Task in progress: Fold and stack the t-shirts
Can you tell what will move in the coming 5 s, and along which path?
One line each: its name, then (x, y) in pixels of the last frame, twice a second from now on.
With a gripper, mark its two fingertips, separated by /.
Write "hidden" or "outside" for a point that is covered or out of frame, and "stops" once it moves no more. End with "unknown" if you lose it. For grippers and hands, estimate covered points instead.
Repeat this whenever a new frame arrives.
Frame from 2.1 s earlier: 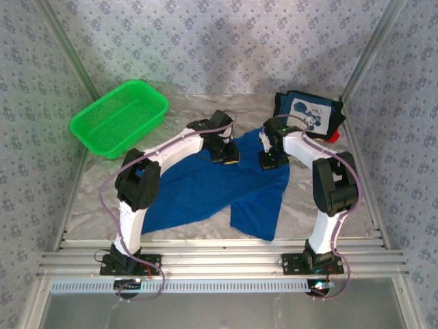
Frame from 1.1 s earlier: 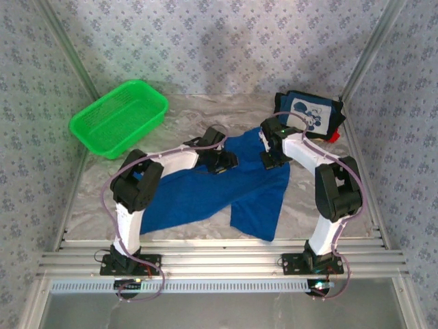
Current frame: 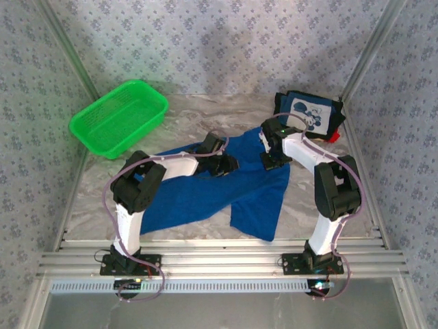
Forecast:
robot's left gripper: (231, 170)/(237, 167) (235, 165)/(237, 164) (233, 167)/(233, 167) (232, 166)/(232, 166) (223, 173)/(233, 168) (179, 164)/(191, 157) (150, 186)/(162, 177) (151, 184)/(163, 174) (137, 171)/(150, 159) (132, 185)/(142, 172) (127, 196)/(137, 183)
robot's right gripper: (272, 165)/(273, 165) (273, 166)/(273, 166) (276, 165)/(276, 165) (279, 162)/(280, 162) (270, 152)/(277, 153) (261, 151)/(266, 154) (268, 145)/(268, 146) (269, 142)/(274, 144) (265, 129)/(278, 134) (249, 145)/(262, 151) (254, 164)/(269, 169)

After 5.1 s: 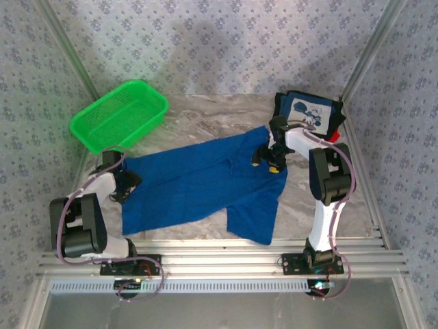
blue t-shirt: (209, 184) (208, 183) (204, 173) (203, 172) (203, 172) (203, 172) (203, 172) (203, 171) (203, 171) (202, 169) (201, 166)
robot's left gripper: (126, 196)/(136, 183) (126, 197)/(136, 185) (124, 194)/(136, 181) (120, 192)/(134, 174) (128, 229)/(140, 212) (131, 232)/(142, 219) (139, 222)/(140, 221) (140, 217)/(140, 217) (139, 215)/(139, 215) (139, 215)/(139, 215) (137, 212)/(137, 212)
robot's right gripper: (256, 165)/(270, 170) (254, 161)/(268, 165) (246, 143)/(260, 148) (254, 141)/(269, 147) (261, 198)/(276, 205) (260, 206)/(275, 213) (257, 210)/(271, 216) (260, 219)/(275, 224) (260, 226)/(273, 230) (266, 217)/(267, 217) (268, 185)/(269, 185)

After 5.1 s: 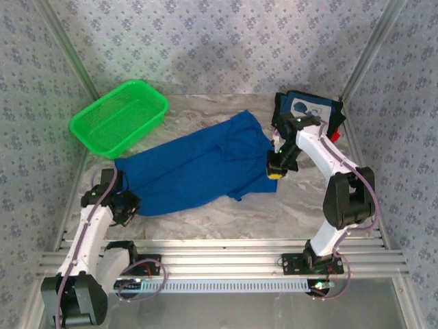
blue t-shirt: (201, 166) (199, 163) (198, 160) (196, 158) (195, 158) (194, 157) stops
robot's left gripper: (136, 210)/(136, 210) (134, 204)/(134, 204) (133, 207)/(133, 207) (133, 206)/(133, 206) (130, 206)/(130, 206) (130, 207)/(130, 207) (128, 206)/(128, 206) (125, 196)/(125, 196) (124, 192)/(124, 192) (118, 191)/(124, 180) (120, 193)/(129, 177)
robot's right gripper: (271, 177)/(271, 178) (274, 158)/(275, 158) (275, 144)/(275, 144) (266, 133)/(266, 133) (260, 127)/(261, 127) (254, 123)/(254, 123) (249, 113)/(249, 113) (246, 111)/(247, 111) (248, 113)/(249, 113) (247, 115)/(247, 115) (241, 111)/(251, 112)

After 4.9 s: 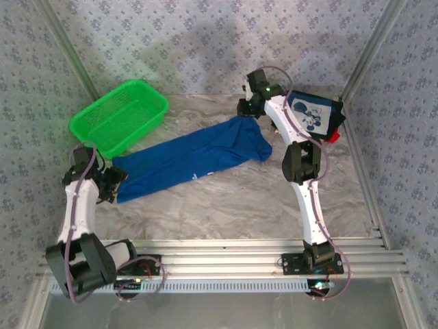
blue t-shirt: (192, 156) (192, 156) (192, 156) (191, 156) (196, 166) (195, 169) stops
robot's left gripper: (117, 193)/(125, 178) (139, 200)/(147, 187) (138, 193)/(144, 182) (132, 192)/(138, 182) (128, 194)/(135, 185) stops
robot's right gripper: (241, 113)/(248, 113) (260, 134)/(272, 138) (265, 144)/(274, 150) (269, 147)/(269, 147) (283, 166)/(283, 166) (278, 165)/(285, 170) (259, 174)/(267, 176) (255, 180)/(264, 181) (260, 182)/(261, 182) (268, 169)/(269, 169) (267, 169)/(273, 170)

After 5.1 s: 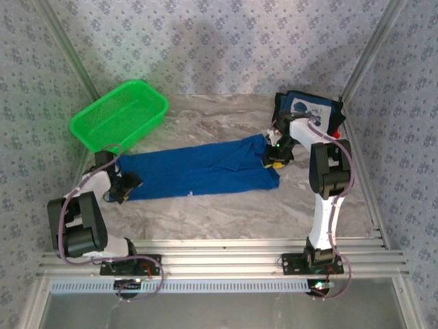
robot's left gripper: (128, 196)/(139, 184) (143, 168)/(157, 157) (149, 162)/(166, 156) (140, 165)/(159, 158) (140, 174)/(159, 167) (142, 187)/(160, 179) (138, 198)/(155, 188) (137, 199)/(154, 189) (130, 191)/(148, 180) (128, 193)/(146, 183) (125, 201)/(143, 190)
robot's right gripper: (266, 166)/(274, 167) (236, 164)/(247, 162) (229, 169)/(238, 164) (234, 166)/(236, 165) (229, 158)/(229, 158) (224, 147)/(225, 146) (213, 142)/(223, 138) (231, 153)/(233, 154) (222, 154)/(223, 154) (210, 143)/(214, 146) (218, 119)/(230, 125)

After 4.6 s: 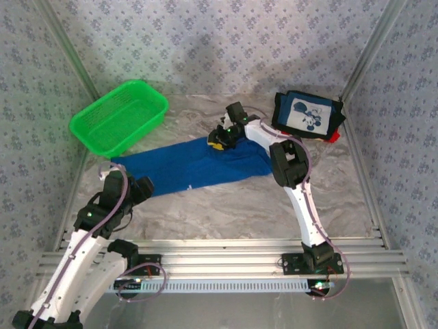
blue t-shirt: (192, 165) (192, 165) (192, 165) (188, 162) (186, 161) (186, 161) (194, 160) (206, 159) (218, 158) (223, 157) (223, 157)
robot's left gripper: (128, 193)/(146, 183) (124, 199)/(143, 187) (129, 186)/(140, 178) (127, 194)/(135, 189) (144, 211)/(152, 205) (163, 205)/(175, 195) (155, 196)/(169, 190) (172, 204)/(185, 200) (212, 207)/(226, 202) (209, 200)/(227, 192) (188, 219)/(201, 211)
robot's right gripper: (209, 143)/(214, 146) (226, 119)/(240, 124) (248, 164)/(252, 166) (246, 158)/(250, 160) (239, 130)/(245, 135) (234, 107)/(242, 116) (240, 129)/(254, 138) (251, 140)/(268, 147) (258, 163)/(276, 171) (273, 182)/(291, 195) (252, 210)/(265, 219)

